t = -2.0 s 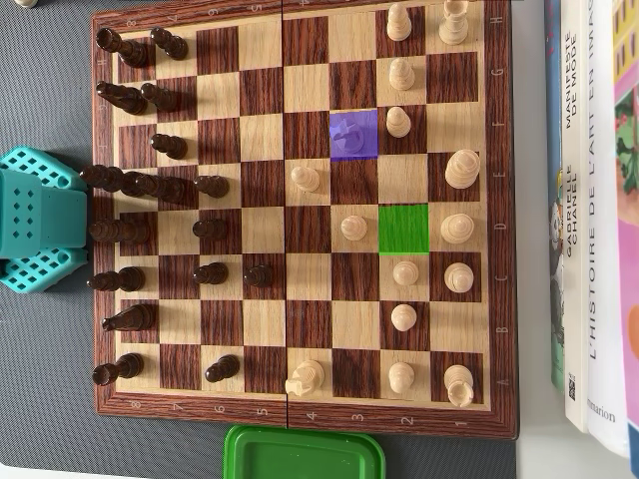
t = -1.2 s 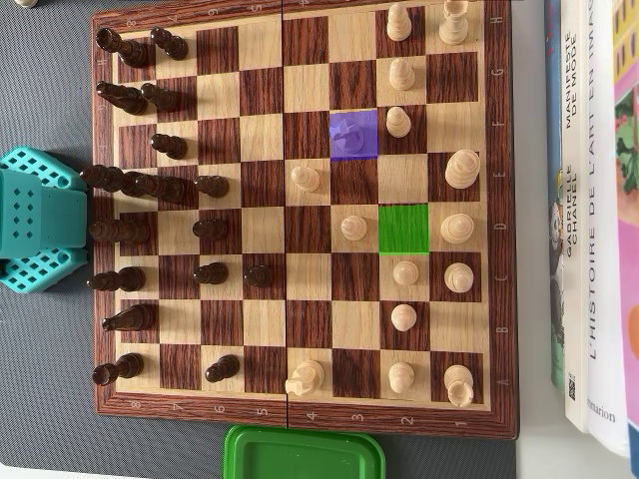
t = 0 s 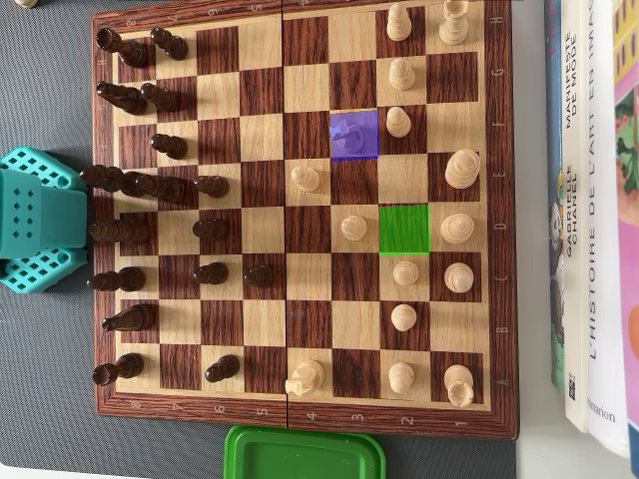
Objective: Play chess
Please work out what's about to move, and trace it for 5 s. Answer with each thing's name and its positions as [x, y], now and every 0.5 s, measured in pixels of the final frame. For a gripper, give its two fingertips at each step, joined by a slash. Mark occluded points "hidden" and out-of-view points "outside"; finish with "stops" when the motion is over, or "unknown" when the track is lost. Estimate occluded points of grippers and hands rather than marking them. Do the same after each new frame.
gripper: outside outside outside outside outside outside outside [89, 175]/[69, 166] [110, 174]/[117, 167] [195, 157]/[213, 150] [279, 123]/[299, 115]

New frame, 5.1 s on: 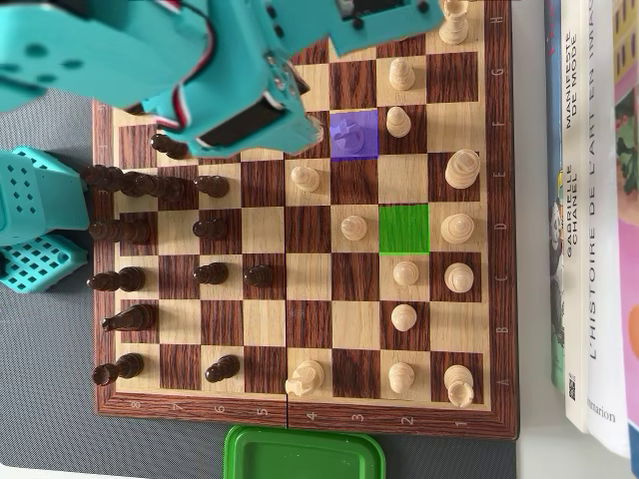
gripper: [288, 123]/[308, 115] [305, 153]/[325, 146] [309, 149]/[329, 142] [320, 149]/[340, 142] [321, 145]/[341, 138] [333, 144]/[352, 137] [331, 148]/[350, 141] [331, 148]/[349, 142] [334, 150]/[340, 148] stops

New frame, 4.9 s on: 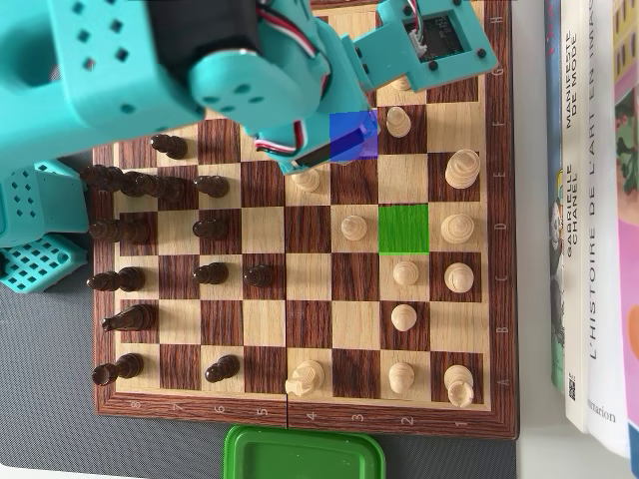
gripper: [334, 149]/[338, 148] [341, 176]/[344, 176] [362, 207]/[365, 206] [370, 231]/[372, 230] [384, 241]/[387, 240] [386, 241]/[388, 240] [386, 245]/[406, 240] [380, 243]/[402, 237] [347, 239]/[370, 232] [271, 227]/[291, 227] [272, 221]/[281, 220]

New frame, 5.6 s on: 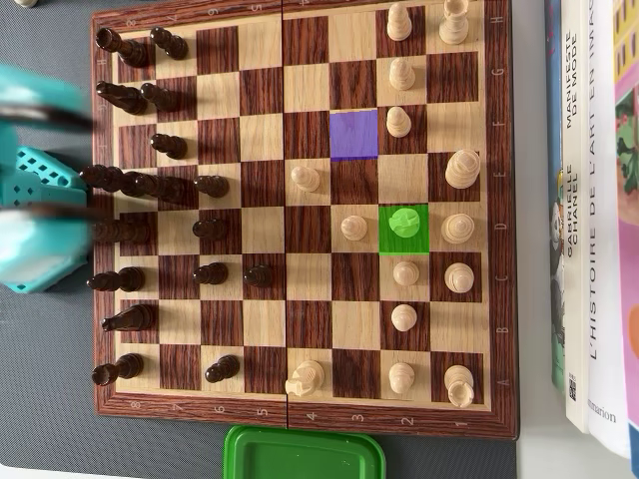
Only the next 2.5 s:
gripper: [157, 172]/[114, 164] outside outside outside outside outside

